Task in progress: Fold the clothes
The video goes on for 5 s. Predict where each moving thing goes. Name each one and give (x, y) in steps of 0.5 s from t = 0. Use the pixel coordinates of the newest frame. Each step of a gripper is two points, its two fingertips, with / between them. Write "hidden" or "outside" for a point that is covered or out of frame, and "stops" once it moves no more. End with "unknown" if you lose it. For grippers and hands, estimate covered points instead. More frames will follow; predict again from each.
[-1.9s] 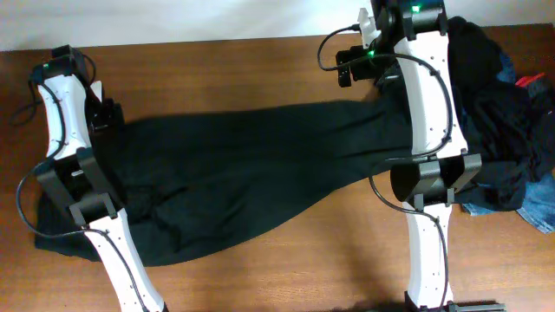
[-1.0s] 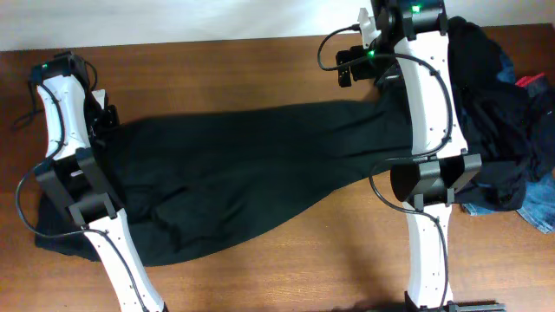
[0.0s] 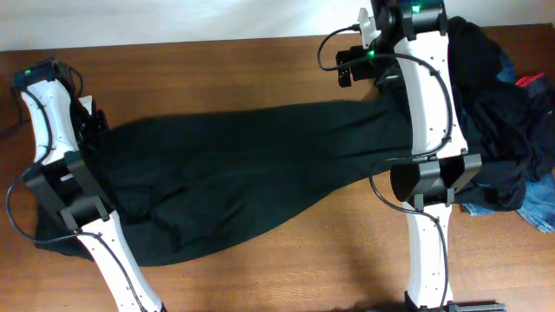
black pants: (212, 176) (208, 166) (204, 156) (205, 153) (206, 154) (206, 155) (209, 158) (220, 166) (232, 169) (237, 170) (237, 170)
robot's left gripper: (102, 149)/(102, 149) (74, 111)/(74, 111) (53, 87)/(53, 87) (66, 104)/(66, 104) (73, 102)/(73, 102) (77, 90)/(77, 90) (75, 131)/(75, 131) (109, 190)/(109, 190) (97, 204)/(97, 204) (103, 226)/(110, 220) (110, 233)/(123, 222)
robot's right gripper: (340, 82)/(380, 77) (340, 82)/(381, 77) (340, 82)/(381, 77) (344, 82)/(381, 75) (359, 72)/(399, 66) (360, 73)/(401, 65) (370, 71)/(412, 65) stops

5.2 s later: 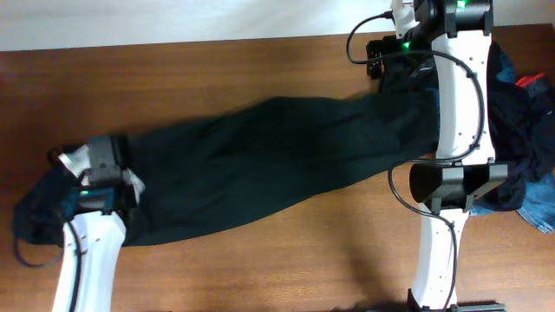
robot's left gripper: (98, 206)/(118, 190) (63, 175)/(91, 147) (61, 199)/(86, 172) (56, 155)/(57, 155) (49, 142)/(50, 142) (53, 203)/(54, 203) (61, 268)/(74, 223) (37, 201)/(64, 163) (69, 194)/(101, 163) (76, 198)/(108, 168) (79, 202)/(110, 171)
robot's right gripper: (369, 71)/(410, 65) (367, 71)/(409, 65) (367, 71)/(409, 65) (367, 71)/(408, 65) (367, 71)/(408, 65) (367, 71)/(408, 65) (367, 71)/(408, 65) (367, 71)/(408, 65) (370, 70)/(411, 65) (356, 75)/(393, 68) (292, 82)/(319, 58)

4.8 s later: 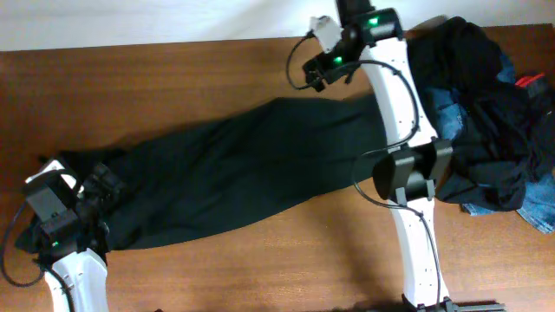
black pants: (240, 172) (240, 172) (240, 172) (240, 172) (240, 172) (243, 170) (244, 169) (251, 163) (243, 172) (238, 177) (237, 180)
robot's right gripper: (314, 81)/(344, 63) (285, 98)/(308, 75) (287, 115)/(308, 94) (288, 112)/(306, 94) (296, 110)/(300, 106) (303, 104)/(303, 104) (315, 102)/(315, 101) (324, 85)/(324, 85) (328, 113)/(329, 113) (301, 123)/(301, 123) (305, 125)/(306, 124)

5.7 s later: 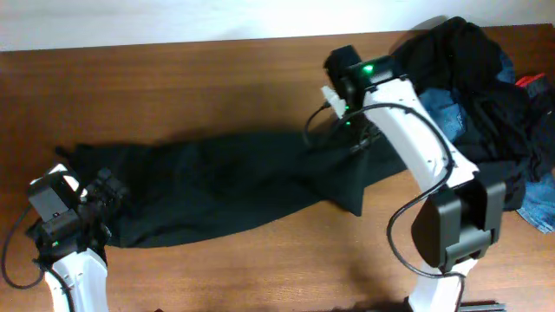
black pants: (234, 184) (241, 182) (241, 182) (241, 182) (242, 181) (243, 181) (245, 179) (258, 174) (273, 170) (269, 172) (268, 173)
robot's right gripper: (359, 141)/(360, 141) (347, 151)/(383, 132) (377, 122)/(420, 122) (380, 134)/(402, 138) (378, 139)/(396, 142) (382, 144)/(387, 145) (400, 125)/(400, 125) (452, 100)/(452, 100) (486, 106)/(486, 106) (451, 105)/(485, 116) (433, 93)/(469, 99)

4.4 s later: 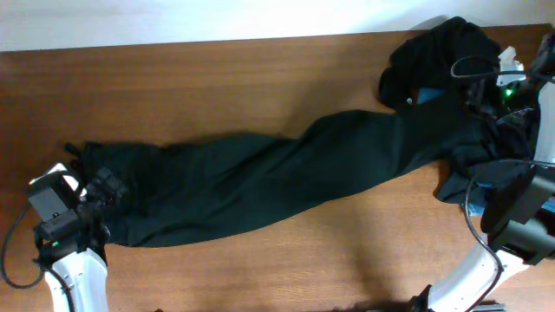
black pants: (269, 172) (268, 172) (267, 173) (265, 171) (253, 163) (244, 157) (241, 157) stops
robot's left gripper: (80, 206)/(112, 175) (79, 205)/(112, 176) (86, 224)/(118, 194) (97, 227)/(127, 198) (78, 193)/(108, 167) (64, 170)/(94, 143) (56, 168)/(88, 140) (75, 120)/(116, 103) (92, 114)/(134, 104) stops
robot's right gripper: (459, 107)/(480, 114) (445, 97)/(480, 106) (372, 102)/(407, 95) (353, 108)/(388, 98) (353, 108)/(388, 98) (353, 112)/(388, 103) (349, 110)/(384, 99) (314, 103)/(346, 87) (301, 118)/(326, 96) (304, 122)/(320, 105) (311, 117)/(311, 117)

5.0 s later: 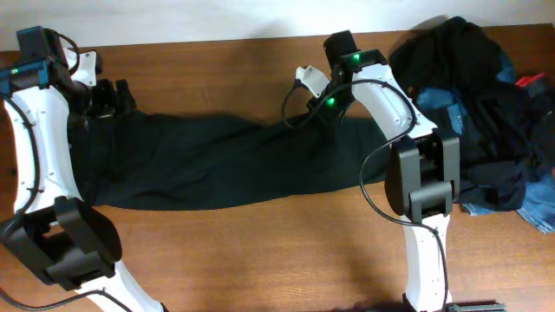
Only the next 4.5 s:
robot's right gripper: (311, 117)/(311, 117) (309, 105)/(310, 105) (292, 146)/(292, 146) (304, 175)/(305, 175) (296, 184)/(298, 182) (269, 165)/(296, 137) (370, 61)/(412, 58) (386, 99)/(419, 93) (379, 108)/(409, 100) (378, 109)/(398, 103)

